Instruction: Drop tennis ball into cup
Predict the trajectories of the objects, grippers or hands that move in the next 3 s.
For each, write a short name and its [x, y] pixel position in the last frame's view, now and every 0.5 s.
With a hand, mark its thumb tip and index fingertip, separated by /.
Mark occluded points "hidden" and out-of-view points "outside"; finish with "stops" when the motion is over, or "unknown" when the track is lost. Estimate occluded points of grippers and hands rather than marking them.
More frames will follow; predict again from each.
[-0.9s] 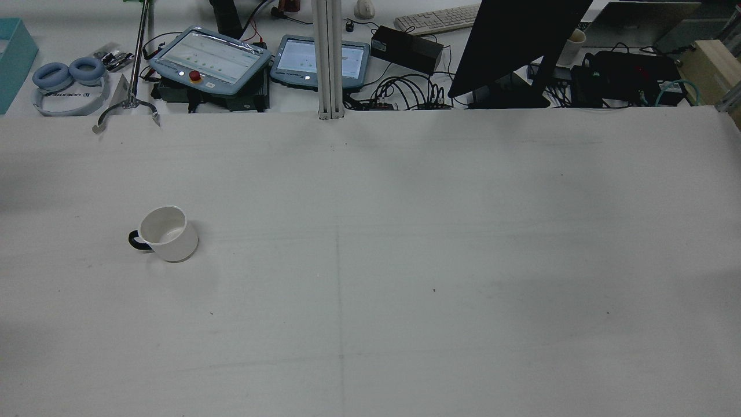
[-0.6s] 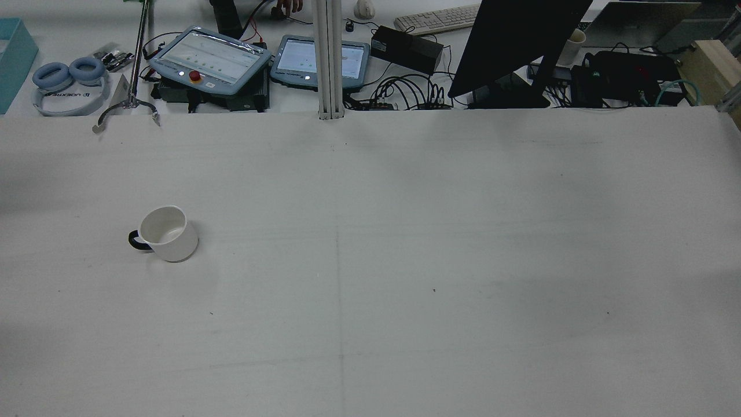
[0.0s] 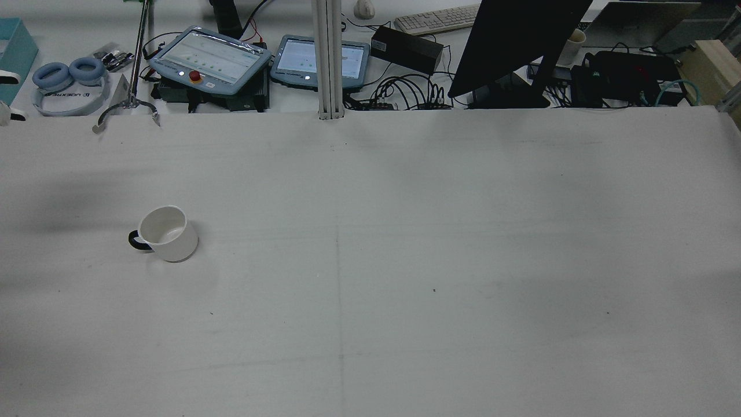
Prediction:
yellow tennis ball: hidden [60, 163] [109, 172] [133, 189] [148, 211] [163, 225] [169, 231]
black and white robot hand: [0, 133]/[20, 79] [88, 187]/[115, 137] [134, 195]/[162, 148] [155, 206]/[183, 157] [152, 201]/[181, 153] [106, 173]/[137, 127] [9, 118]/[43, 72]

